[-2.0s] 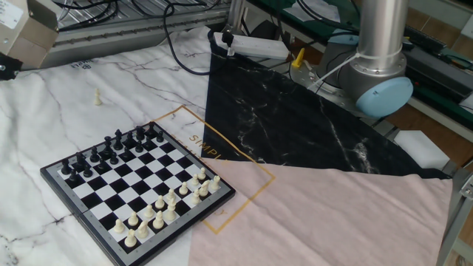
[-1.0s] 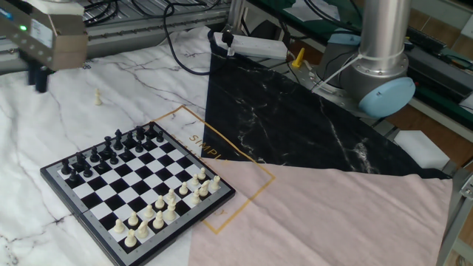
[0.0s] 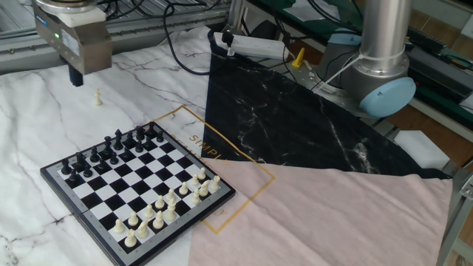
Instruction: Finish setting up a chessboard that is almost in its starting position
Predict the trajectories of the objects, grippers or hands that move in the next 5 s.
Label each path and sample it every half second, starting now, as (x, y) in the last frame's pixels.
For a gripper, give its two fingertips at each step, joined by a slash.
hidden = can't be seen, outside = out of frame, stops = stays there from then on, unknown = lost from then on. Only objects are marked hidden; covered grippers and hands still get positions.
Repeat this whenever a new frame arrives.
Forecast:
gripper: (76, 78)/(74, 76) (84, 82)/(77, 77) (89, 86)/(87, 85) (85, 76)/(78, 71) (53, 67)/(44, 62) (53, 60)/(44, 54) (20, 65)/(11, 58) (54, 70)/(37, 59) (78, 66)/(69, 61) (86, 77)/(78, 72) (91, 86)/(84, 81)

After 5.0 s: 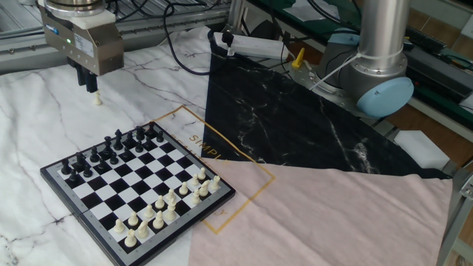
white chess bishop: (98, 98) (98, 98) (98, 98) (98, 98) (98, 98) (97, 98) (95, 98) (88, 91) (75, 79) (78, 81) (84, 88)
gripper: (91, 86)/(84, 81) (90, 88)/(83, 83) (93, 93)/(86, 88) (97, 94)/(90, 89) (99, 93)/(92, 89) (96, 92)/(94, 90) (94, 92)/(92, 90) (89, 83)/(87, 81) (75, 71)/(72, 69) (79, 73)/(77, 71) (92, 84)/(90, 82)

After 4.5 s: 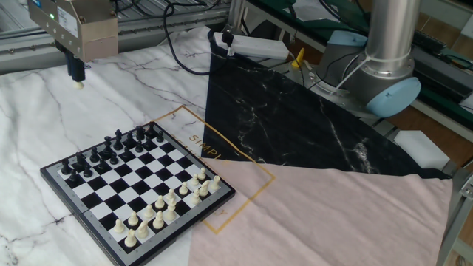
white chess bishop: (78, 81) (84, 88) (90, 95) (79, 92) (89, 110) (122, 141) (142, 159) (178, 180) (186, 190) (184, 193) (181, 196)
gripper: (78, 72)/(75, 70) (91, 83)/(89, 81) (90, 86)/(88, 84) (78, 84)/(75, 81) (90, 104)/(87, 101) (119, 129)/(116, 126) (145, 151)/(142, 148) (183, 174)/(181, 170) (191, 183)/(189, 180) (190, 184)/(187, 181) (185, 187)/(182, 184)

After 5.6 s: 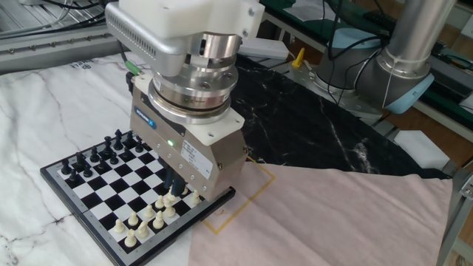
white chess bishop: (172, 192) (177, 196) (185, 198) (187, 197) (188, 193) (186, 197) (184, 199) (184, 198) (181, 199) stops
gripper: (176, 184)/(173, 181) (178, 191)/(174, 188) (193, 192)/(189, 189) (192, 190)/(189, 187) (190, 187)/(186, 184) (188, 190)/(185, 187) (187, 193)/(183, 190) (188, 190)/(185, 187) (184, 192)/(181, 189) stops

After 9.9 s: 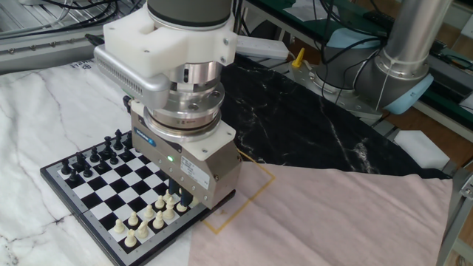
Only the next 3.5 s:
gripper: (186, 196)/(176, 187) (189, 189)/(179, 180) (191, 187)/(180, 178) (189, 183)/(185, 181) (187, 184)/(184, 181) (179, 184)/(176, 180) (141, 165)/(137, 162) (111, 143)/(107, 140)

